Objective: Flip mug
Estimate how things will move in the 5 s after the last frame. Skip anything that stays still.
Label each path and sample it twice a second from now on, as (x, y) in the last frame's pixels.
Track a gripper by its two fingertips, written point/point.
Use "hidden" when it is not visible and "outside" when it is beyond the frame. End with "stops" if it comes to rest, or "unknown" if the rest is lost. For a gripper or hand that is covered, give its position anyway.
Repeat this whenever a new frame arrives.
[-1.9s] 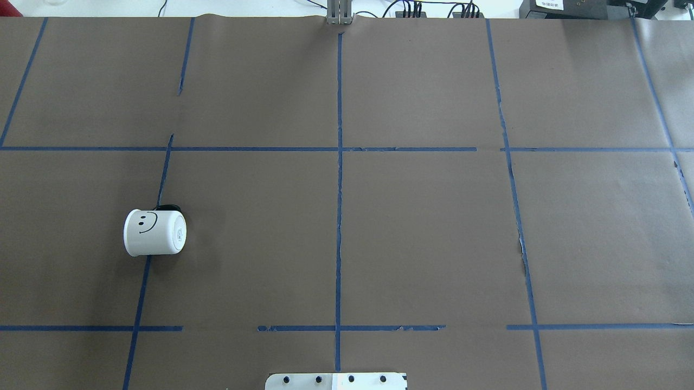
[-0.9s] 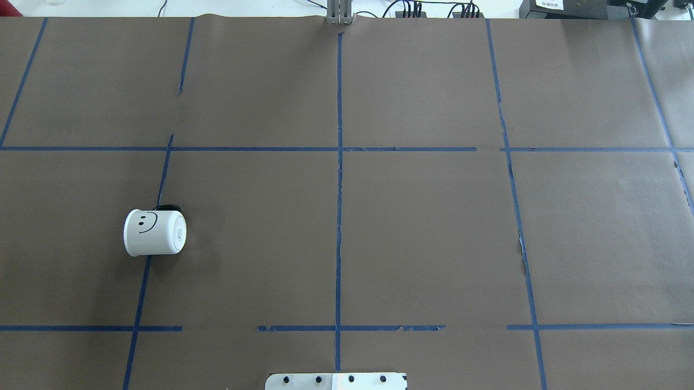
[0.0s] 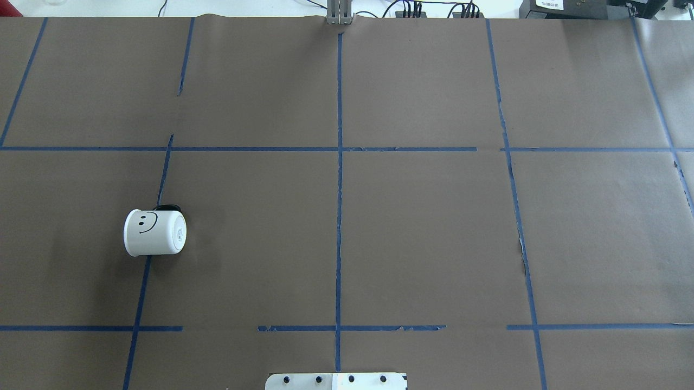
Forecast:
white smiley mug with black handle: (155, 232) (155, 232) (155, 232) (155, 232) (155, 232) (167, 231) (215, 220) (269, 204) (306, 192) (324, 188) (332, 213)
robot's left gripper: outside (7, 183)/(41, 180) (74, 211)/(99, 203) (115, 219)/(134, 208) (138, 221)/(153, 212) (161, 227)/(167, 223) (202, 224)/(203, 223) (277, 192)/(279, 191) (322, 177)/(325, 175) (347, 175)/(350, 173) (352, 204)/(355, 203)

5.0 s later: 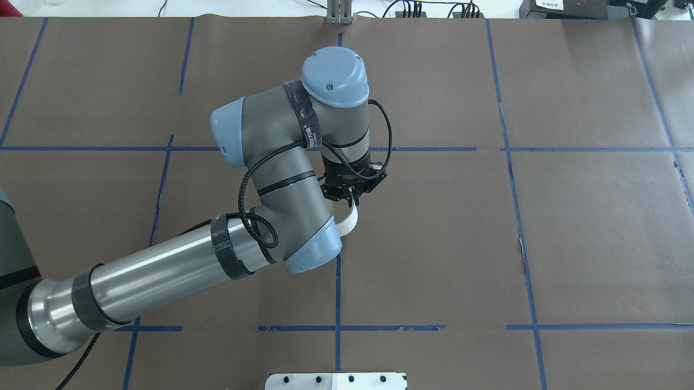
white smiley mug with black handle: (332, 211) (338, 226) stops
robot's left gripper: (351, 202)/(354, 201) (357, 221)/(360, 220) (353, 218)/(357, 217) (337, 214)/(374, 205) (280, 180)/(328, 170) (137, 125)/(185, 131) outside/(19, 128) outside outside stops

